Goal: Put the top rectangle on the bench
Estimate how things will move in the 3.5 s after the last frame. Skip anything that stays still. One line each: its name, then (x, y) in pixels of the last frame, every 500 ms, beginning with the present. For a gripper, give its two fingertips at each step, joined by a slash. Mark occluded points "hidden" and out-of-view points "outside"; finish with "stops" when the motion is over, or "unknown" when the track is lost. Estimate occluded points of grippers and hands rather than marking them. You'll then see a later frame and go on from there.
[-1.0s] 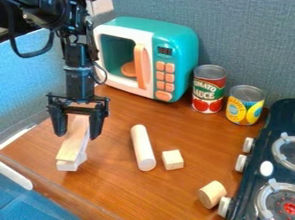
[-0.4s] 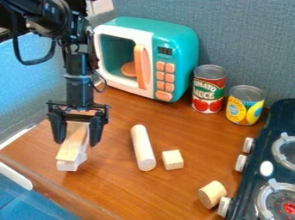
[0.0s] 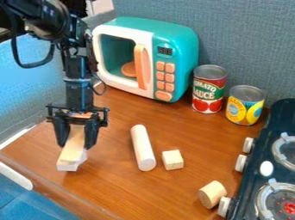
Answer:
long flat wooden plank: (76, 137) (76, 115) (86, 109) (99, 107) (105, 108) (102, 114) stops
black robot gripper: (63, 146)/(88, 148) (63, 126)/(88, 126) (74, 118)/(96, 119) (87, 114)/(107, 116) (94, 114)/(112, 116) (90, 118)/(109, 120) (83, 116)/(109, 116) (98, 107)/(125, 115)

